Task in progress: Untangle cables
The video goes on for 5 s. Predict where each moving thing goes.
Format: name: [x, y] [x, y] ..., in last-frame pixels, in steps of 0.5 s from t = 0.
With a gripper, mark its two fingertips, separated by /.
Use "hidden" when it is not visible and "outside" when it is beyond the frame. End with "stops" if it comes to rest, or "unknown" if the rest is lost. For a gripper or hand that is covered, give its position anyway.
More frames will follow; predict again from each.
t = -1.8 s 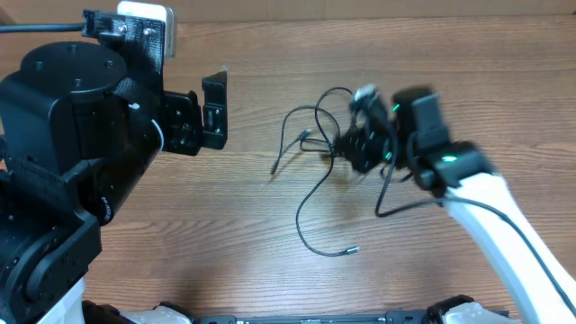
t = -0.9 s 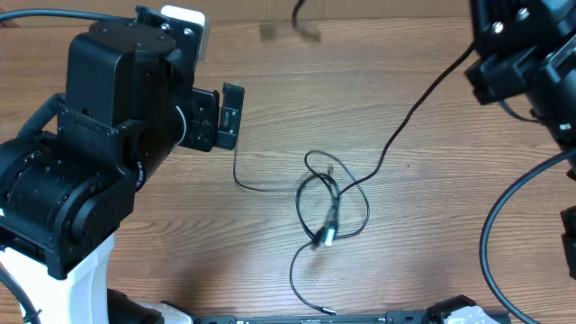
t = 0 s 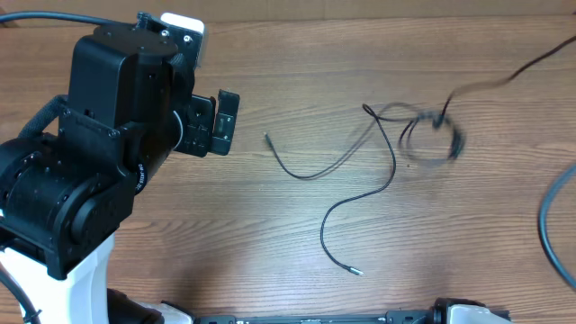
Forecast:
black cable with black plugs: [502, 88] [457, 83] [440, 73] [506, 41] [464, 3] hidden [552, 68] [554, 67] [554, 67] hidden [554, 67]
thin black cable: [378, 144] [388, 163] [396, 178] stops
black cable with silver plug: [385, 171] [397, 185] [407, 196] stops
robot's left gripper: [153, 80]/[227, 98] [153, 80]/[226, 98] [157, 81]/[229, 100] [158, 80]/[230, 102] [158, 76]/[230, 100] [160, 56]/[232, 78] [162, 57]/[230, 78] [161, 64]/[228, 86] [159, 79]/[225, 101] stops
robot's right gripper: outside outside outside outside outside outside outside [554, 40]/outside outside [428, 42]/[454, 53] [431, 77]/[454, 109]

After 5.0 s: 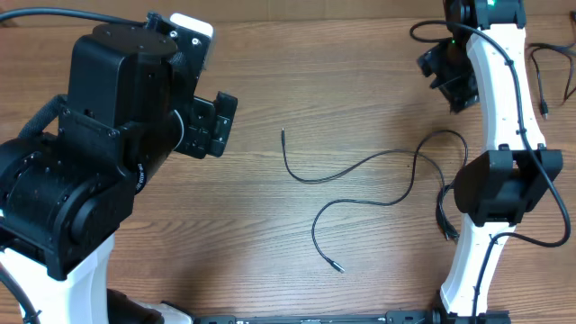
thin black cable: [396, 178] [396, 178] [405, 176] [360, 122] [315, 69] [342, 64] [368, 69] [366, 74] [375, 87] [377, 80] [391, 73]
black cable with silver plug: [407, 196] [407, 196] [410, 196] [372, 146] [333, 96] [349, 79] [366, 78] [363, 89] [369, 91] [368, 96] [356, 76]
robot's left gripper: [161, 78]/[224, 99] [163, 79]/[225, 102] [166, 80]/[227, 103] [172, 85]/[231, 107] [150, 79]/[212, 100] [139, 58]/[211, 77] [242, 46]/[283, 92] [289, 22]/[311, 70] [314, 33]/[325, 61] [315, 40]/[316, 40] [259, 37]/[259, 37]
robot's right gripper: [431, 77]/[454, 109] [440, 137]/[425, 165] [466, 142]/[451, 163] [450, 120]/[450, 120] [335, 23]/[336, 23] [377, 0]/[377, 0] outside [383, 10]/[383, 10] [387, 12]/[387, 12] [395, 12]/[395, 12] outside

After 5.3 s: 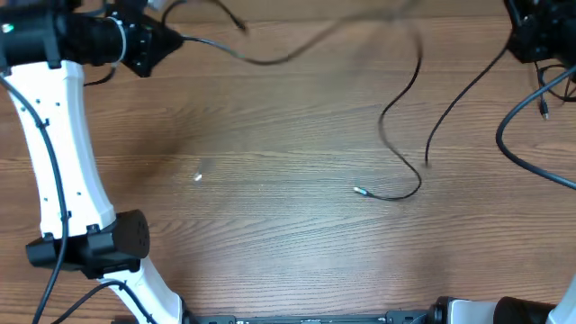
thin black cable: [445, 63] [445, 59] [408, 55] hidden hidden hidden [556, 110] [556, 110] [554, 110] stops
black cable with silver plug: [337, 74] [340, 90] [300, 75] [256, 86] [212, 104] [167, 121] [194, 125] [213, 127] [218, 128] [220, 128] [238, 122]
robot's left gripper: [182, 41]/[182, 41] [195, 39]/[195, 40] [142, 43]/[143, 43] outside outside [39, 64]/[39, 64] [100, 55]/[100, 55] [135, 53]/[135, 53] [154, 55]/[155, 55] [151, 54]/[152, 55] [159, 18]/[160, 18]

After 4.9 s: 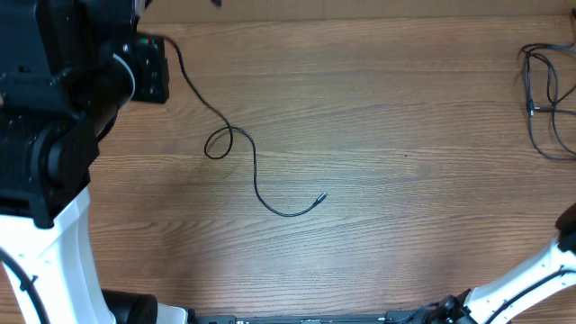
black cable with silver plug: [221, 124] [302, 115] [377, 108] [426, 111] [475, 113] hidden hidden [564, 183] [569, 162] [567, 173] [565, 146]
robot's left gripper: [151, 38]/[151, 38] outside outside outside [172, 8]/[234, 11] [167, 15]/[233, 26] [194, 35]/[258, 55] [207, 47]/[270, 68] [205, 50]/[268, 71] [207, 57]/[269, 77] [209, 55]/[270, 75]
robot's right gripper: outside outside [356, 32]/outside outside outside outside outside outside outside outside [530, 88]/[564, 101]

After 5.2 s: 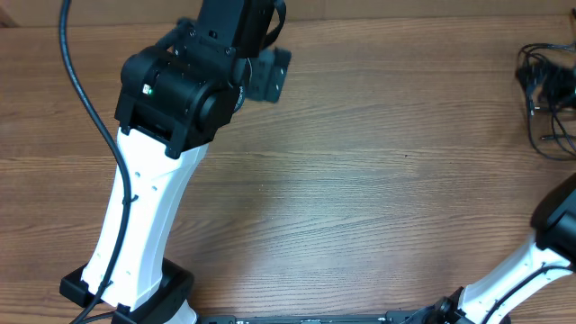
black cable with silver plug: [565, 144] [565, 157] stops
robot's left gripper: [202, 37]/[265, 55] outside outside [32, 124]/[118, 111] [53, 127]/[132, 117] [45, 125]/[125, 112] [43, 124]/[124, 110] [43, 124]/[124, 111] [46, 125]/[127, 113] [46, 125]/[127, 113] [26, 148]/[102, 135]
robot's right gripper: [522, 60]/[559, 70] outside [485, 32]/outside [429, 139]/[477, 96] [442, 187]/[509, 166] [505, 152]/[557, 172] [478, 162]/[522, 181] [459, 166]/[507, 176] [431, 186]/[477, 197] [436, 188]/[483, 200] [436, 188]/[484, 201]

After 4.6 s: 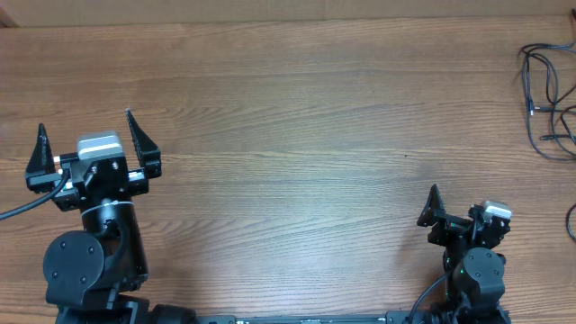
robot's left gripper: [46, 125]/[127, 113] [27, 156]/[101, 147] [77, 152]/[144, 140] [130, 172]/[184, 165] [132, 183]/[185, 179] [144, 190]/[195, 190] stops
robot's right gripper: [436, 188]/[483, 200] [436, 188]/[483, 201] [436, 188]/[483, 201] [436, 188]/[484, 201] [436, 188]/[484, 201] [436, 188]/[484, 201] [436, 188]/[484, 201] [436, 188]/[483, 201] [432, 172]/[481, 177] [424, 178]/[471, 179] [422, 180]/[472, 178]

